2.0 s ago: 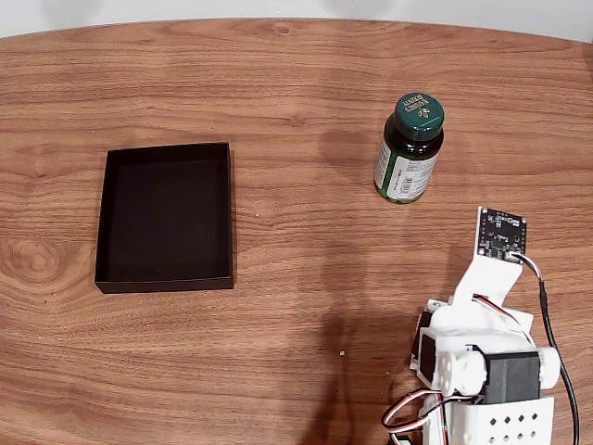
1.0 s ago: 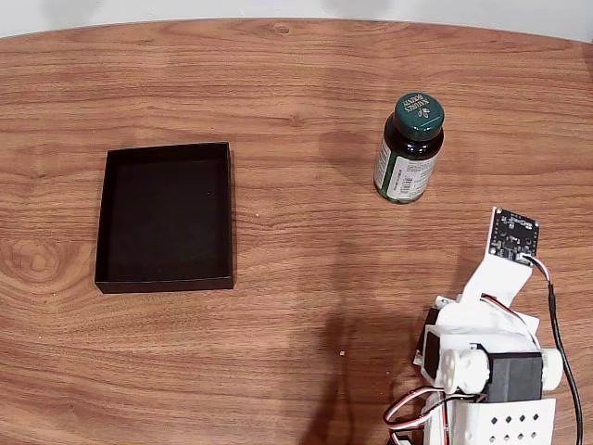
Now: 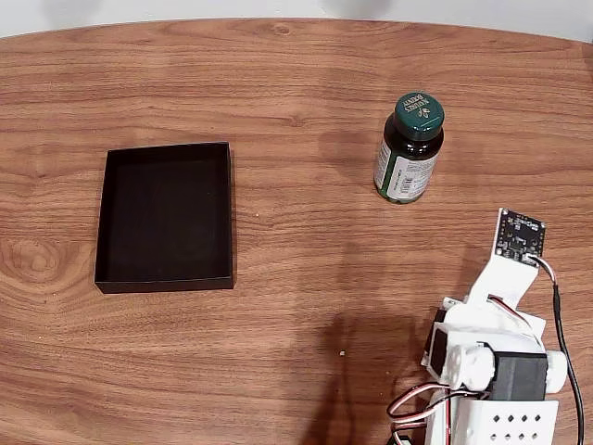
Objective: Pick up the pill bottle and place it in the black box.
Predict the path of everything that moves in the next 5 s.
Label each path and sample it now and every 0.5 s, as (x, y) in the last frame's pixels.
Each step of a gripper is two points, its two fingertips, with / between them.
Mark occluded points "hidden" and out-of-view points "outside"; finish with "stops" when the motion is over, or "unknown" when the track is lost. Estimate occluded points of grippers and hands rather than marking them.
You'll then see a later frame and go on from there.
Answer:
gripper: (488, 216)/(488, 216) (512, 195)/(512, 195) (522, 156)/(520, 161) (507, 117)/(498, 136) (501, 95)/(483, 125) (500, 83)/(482, 114) (489, 83)/(471, 113) (501, 87)/(485, 120) (488, 76)/(474, 110) (486, 64)/(473, 97) (469, 55)/(459, 86)

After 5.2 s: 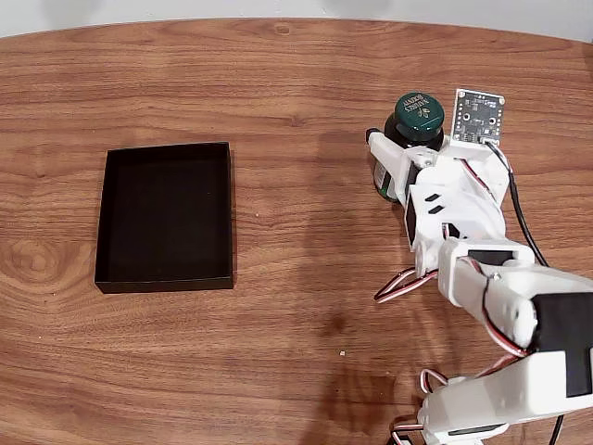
green-capped pill bottle: (410, 150) (406, 102) (426, 54) (458, 25) (459, 25) (461, 23) (461, 24) (460, 25) (460, 40) (442, 133) (434, 181)
gripper: (461, 58)/(453, 85) (450, 59)/(445, 81) (444, 57)/(438, 81) (466, 47)/(458, 76) (471, 47)/(463, 76) (530, 4)/(526, 37) outside/(563, 24) (513, 16)/(515, 53) (510, 72)/(508, 102) (565, 95)/(556, 125) (534, 104)/(526, 139)

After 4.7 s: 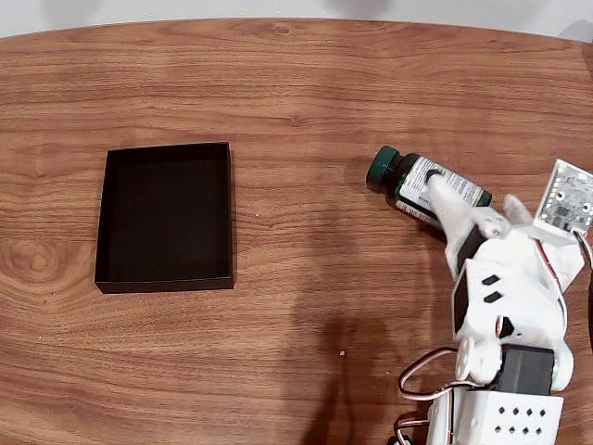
green-capped pill bottle: (430, 189) (436, 176) (442, 162) (446, 156) (447, 157) (447, 157) (447, 157) (447, 157) (445, 152) (441, 143) (413, 136)
gripper: (551, 105)/(540, 136) (528, 96)/(525, 133) (520, 84)/(520, 127) (549, 104)/(543, 145) (520, 82)/(512, 126) (538, 58)/(526, 101) (537, 76)/(511, 111) (526, 95)/(506, 129) (509, 77)/(493, 106) (492, 65)/(481, 86) (463, 60)/(456, 81)

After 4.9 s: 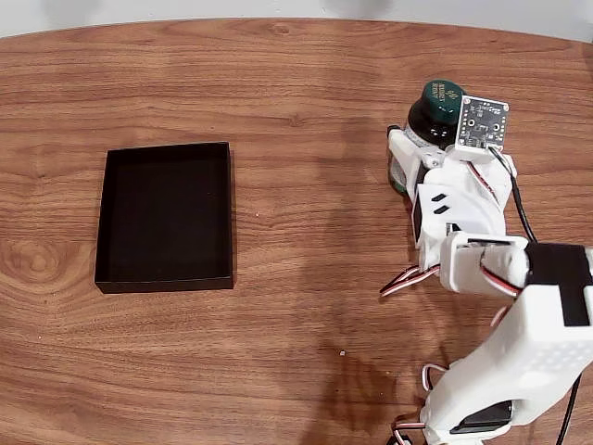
green-capped pill bottle: (426, 140) (362, 120) (249, 110) (192, 135) (156, 155) (153, 164) (152, 164) (155, 164) stops
gripper: (473, 63)/(466, 83) (383, 25)/(375, 49) (276, 3)/(269, 28) (193, 23)/(191, 48) (160, 60)/(160, 82) (160, 78)/(158, 99) (161, 82)/(160, 103) (164, 86)/(162, 105) (179, 95)/(178, 120) (198, 82)/(196, 112) (246, 60)/(239, 92)

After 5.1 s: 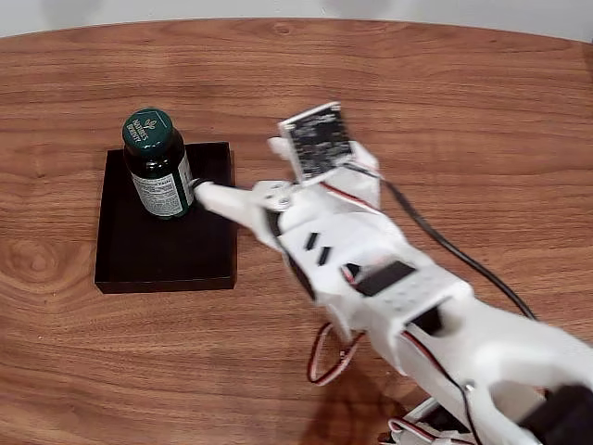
gripper: (269, 56)/(261, 87) (391, 62)/(388, 90) (454, 86)/(459, 116) (480, 125)/(496, 152) (481, 153)/(487, 158) (471, 172)/(473, 174) (469, 189)/(471, 192) (442, 210)/(443, 212) (445, 214)/(445, 217) (462, 216)/(462, 219) (468, 216)/(467, 219)

